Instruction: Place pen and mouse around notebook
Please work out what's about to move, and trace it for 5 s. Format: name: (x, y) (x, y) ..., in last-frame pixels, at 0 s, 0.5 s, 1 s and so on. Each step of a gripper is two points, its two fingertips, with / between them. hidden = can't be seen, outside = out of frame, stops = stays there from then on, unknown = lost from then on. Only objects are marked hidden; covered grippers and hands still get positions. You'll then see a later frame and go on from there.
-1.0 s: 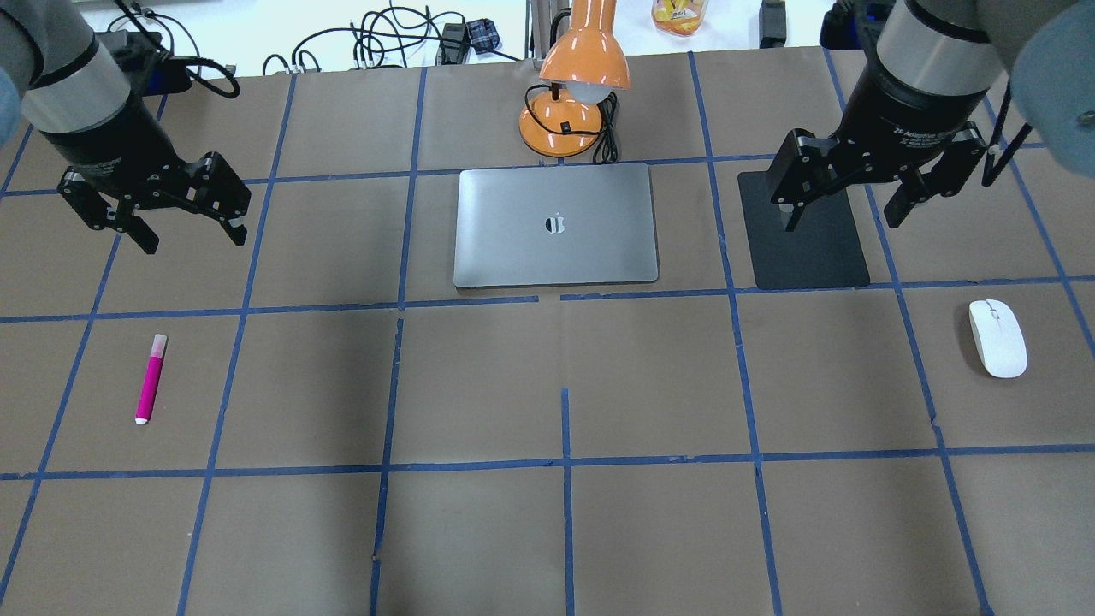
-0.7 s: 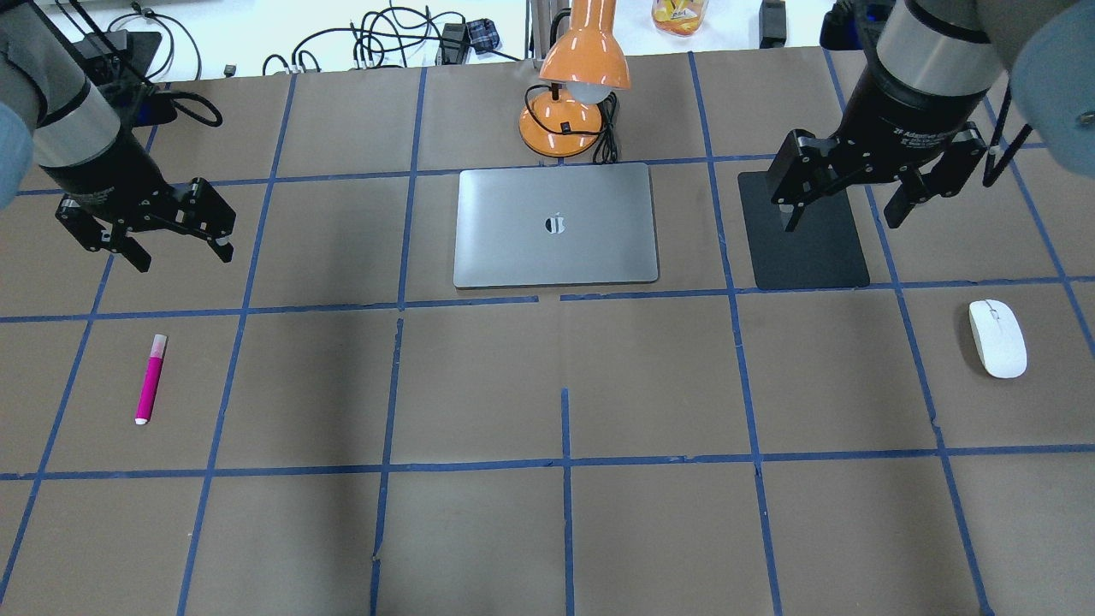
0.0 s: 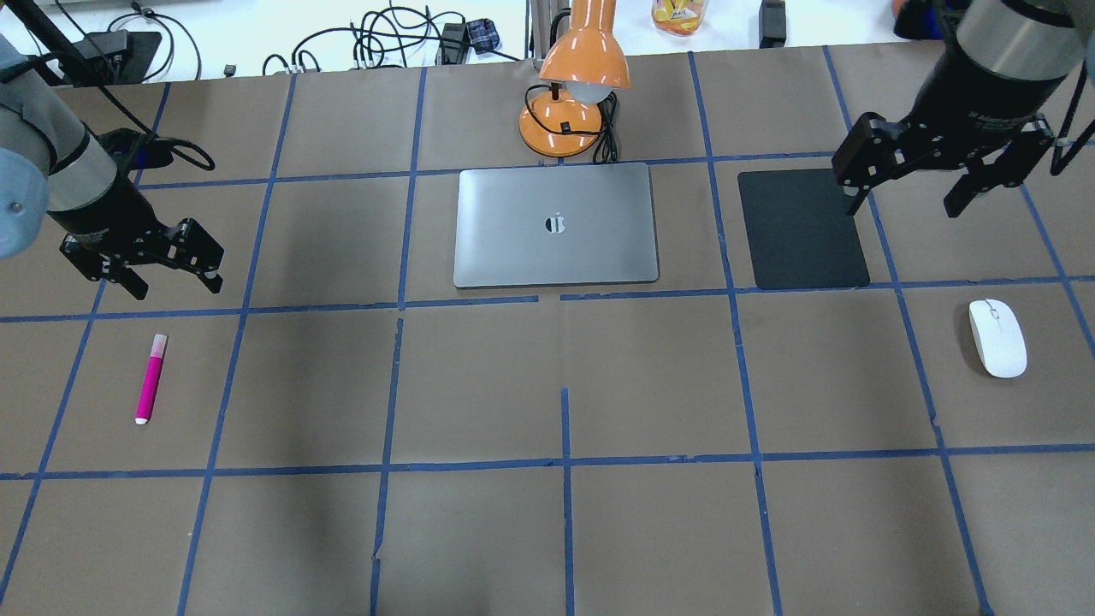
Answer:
pink marker pen: (151, 378) (151, 378) (151, 378) (151, 378) (158, 375) (248, 330) (358, 340) (470, 354) (568, 367) stops
white computer mouse: (997, 337) (997, 337) (997, 337) (997, 337) (997, 337) (997, 337) (999, 329) (1001, 319) (993, 303) (919, 238) (870, 217)
robot's left gripper: (149, 294)/(217, 288) (142, 341)/(200, 342) (133, 365)/(188, 369) (146, 359)/(173, 362) (156, 355)/(166, 355) (230, 317)/(240, 314) (377, 287)/(386, 281) (516, 330)/(521, 321) (547, 368)/(549, 358) (543, 374)/(550, 346) (485, 319)/(527, 269)
robot's right gripper: (855, 208)/(948, 210) (942, 194)/(1025, 199) (969, 239)/(1042, 247) (963, 294)/(1032, 295) (955, 313)/(1021, 313) (965, 323)/(1032, 324) (970, 326)/(1029, 328) (979, 325)/(1021, 326) (971, 290)/(1013, 289) (900, 224)/(940, 220) (804, 182)/(842, 180)

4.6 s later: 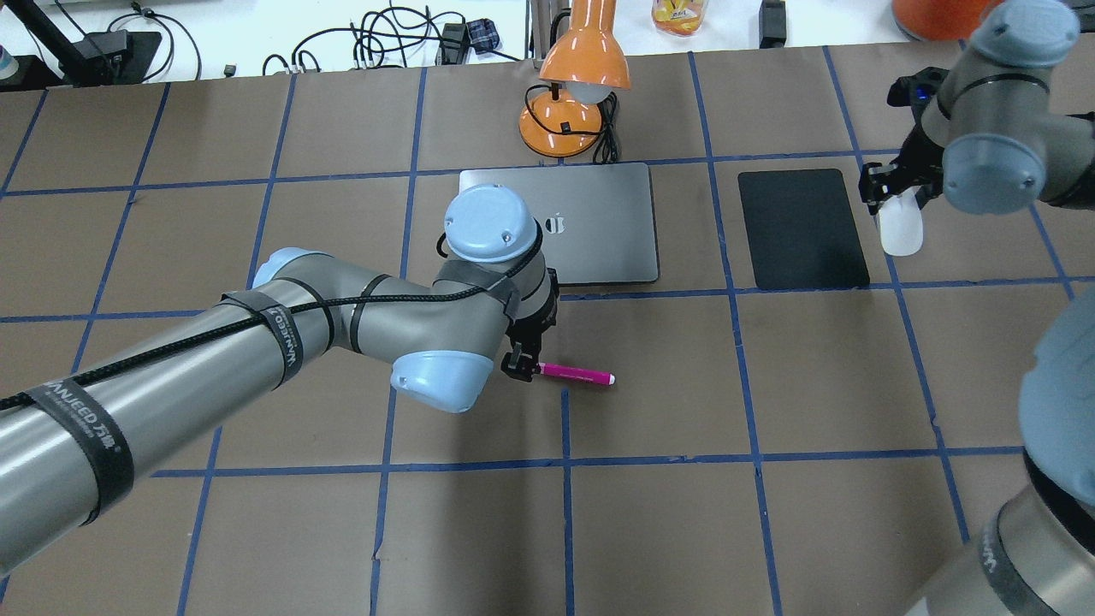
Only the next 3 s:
white computer mouse: (898, 219) (859, 216) (820, 212) (797, 212) stops
robot's left gripper: (534, 367)/(547, 325) (462, 300)/(515, 257) (365, 235)/(447, 214) (328, 203)/(412, 200) (301, 171)/(387, 174) (287, 185)/(377, 181) (269, 191)/(362, 183)
robot's right gripper: (871, 208)/(910, 205) (788, 181)/(825, 180) (777, 197)/(814, 196) (776, 202)/(814, 201) (771, 192)/(830, 192) (781, 174)/(852, 176) (789, 180)/(877, 182)

